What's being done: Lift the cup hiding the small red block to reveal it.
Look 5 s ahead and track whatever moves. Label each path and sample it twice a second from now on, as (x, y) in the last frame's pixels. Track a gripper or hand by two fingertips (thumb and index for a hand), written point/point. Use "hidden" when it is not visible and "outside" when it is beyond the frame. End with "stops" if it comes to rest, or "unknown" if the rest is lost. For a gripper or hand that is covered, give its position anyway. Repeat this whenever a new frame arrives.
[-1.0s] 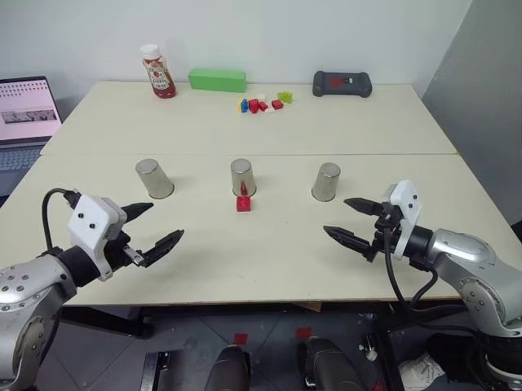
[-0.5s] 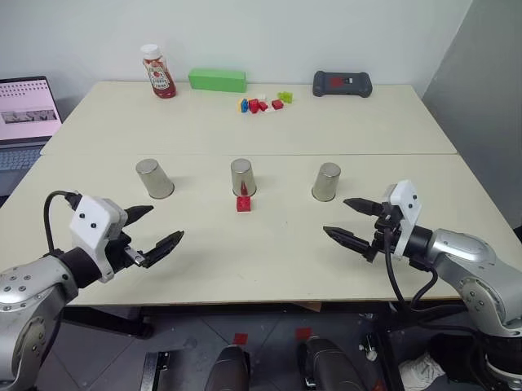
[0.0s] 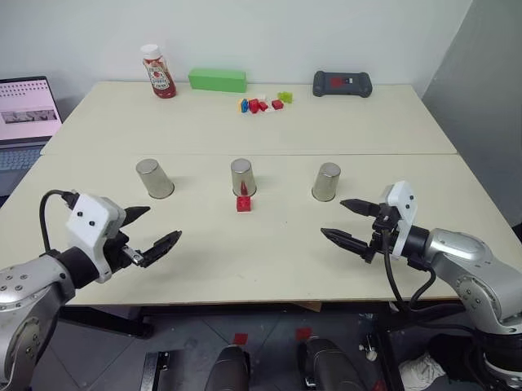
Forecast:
steel cup: (243, 178) (241, 176) (239, 174) (241, 198) (306, 171) (317, 181) (323, 187) (323, 187) (323, 187) (340, 161) (367, 179)
steel cup: (326, 182) (326, 182) (326, 182) (326, 182) (244, 187) (236, 184) (231, 182) stops
small red block: (243, 204) (243, 204) (243, 204) hidden hidden hidden hidden hidden hidden (321, 193) (319, 192)
left gripper: (150, 208)/(182, 231) (149, 211)/(181, 234) (149, 213)/(180, 238) (148, 215)/(179, 239) (149, 213)/(179, 239) (163, 212)/(191, 239) (179, 212)/(204, 242) (187, 213)/(210, 245) (196, 212)/(219, 244) (199, 212)/(221, 244) (204, 211)/(226, 243)
right gripper: (339, 201)/(321, 229) (341, 202)/(322, 230) (342, 202)/(324, 231) (343, 203)/(325, 231) (343, 204)/(324, 232) (340, 192)/(318, 215) (341, 181)/(315, 197) (337, 178)/(314, 191) (330, 170)/(309, 182) (347, 147)/(326, 156) (372, 164)/(354, 173)
hand on the left: outside outside outside (255, 203)/(228, 204) (319, 169)/(290, 171) (381, 153)/(350, 155) outside outside outside outside outside
hand on the right: outside outside outside (343, 166)/(327, 195) (256, 182)/(233, 199) (390, 102)/(371, 119) outside outside outside outside outside

